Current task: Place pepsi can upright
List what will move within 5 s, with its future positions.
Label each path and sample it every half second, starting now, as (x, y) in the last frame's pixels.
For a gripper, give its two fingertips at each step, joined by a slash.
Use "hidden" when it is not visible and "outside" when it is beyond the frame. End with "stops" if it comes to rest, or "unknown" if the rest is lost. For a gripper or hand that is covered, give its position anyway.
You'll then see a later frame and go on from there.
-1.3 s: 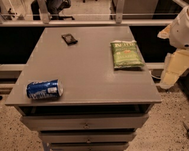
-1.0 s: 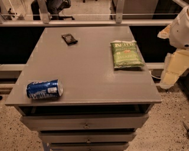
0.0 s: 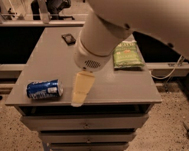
blue pepsi can: (44, 89) (44, 89) (44, 89) (44, 89) (44, 89) (47, 86) (50, 77) (52, 62) (53, 53) (55, 54) (58, 59)
robot gripper: (76, 105)/(83, 49) (51, 106)/(62, 50) (37, 109)/(50, 54) (34, 110)/(46, 59) (33, 108)/(43, 71) (38, 99)/(43, 77) (40, 87)/(44, 70) (40, 71)/(45, 53) (39, 60)/(45, 43) (40, 57)/(48, 42) (44, 61)/(51, 46)

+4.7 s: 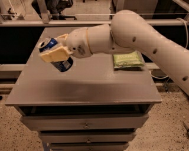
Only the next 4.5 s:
blue pepsi can: (56, 55) (59, 62) (60, 70) (62, 74) (65, 75) (66, 74) (68, 75) stops
robot gripper: (41, 56)/(49, 41) (45, 64)/(53, 48) (47, 72)/(55, 56) (50, 76)/(57, 61) (54, 76)/(61, 62) (54, 79)/(61, 62) (66, 87)/(74, 63) (82, 93)/(91, 62) (95, 89)/(102, 58) (107, 77)/(114, 46)

